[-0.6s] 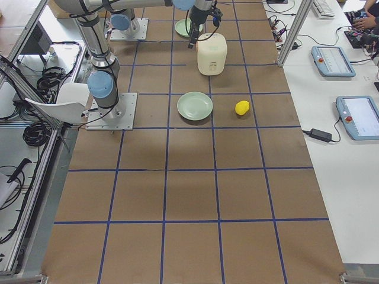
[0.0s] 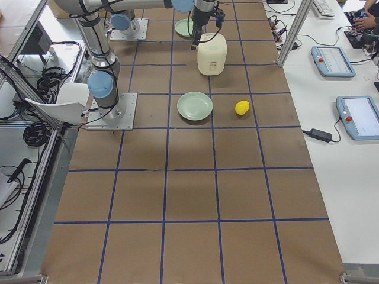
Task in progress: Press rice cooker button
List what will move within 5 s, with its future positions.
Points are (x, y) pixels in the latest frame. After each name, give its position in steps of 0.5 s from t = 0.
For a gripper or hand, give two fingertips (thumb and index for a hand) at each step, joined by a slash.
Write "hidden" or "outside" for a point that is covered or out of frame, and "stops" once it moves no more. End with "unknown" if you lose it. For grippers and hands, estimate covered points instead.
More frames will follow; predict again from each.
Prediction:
black robot gripper: (192, 49)/(194, 49) (197, 48)/(199, 48) (202, 47)/(204, 47) (209, 46)/(211, 46) (213, 45)/(214, 45) (213, 45)/(215, 45) (215, 44)/(217, 44) (217, 46)/(219, 46) stops

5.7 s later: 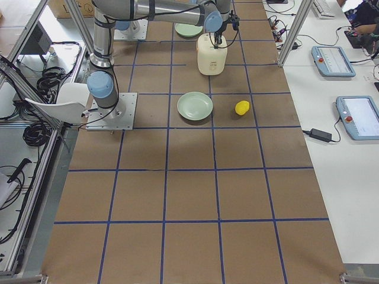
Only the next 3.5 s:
cream rice cooker: (212, 54) (212, 49) (212, 45) stops
black robot gripper: (215, 48)/(217, 48) (218, 39)/(220, 39) (222, 30)/(224, 30) (214, 32)/(216, 32) (204, 37)/(205, 37) (198, 40)/(199, 40) (203, 38)/(205, 38) (209, 36)/(210, 36)
human hand: (357, 27)/(354, 30) (362, 22)/(359, 25) (367, 17)/(364, 19) (367, 15)/(364, 19) (365, 15)/(361, 19) stops

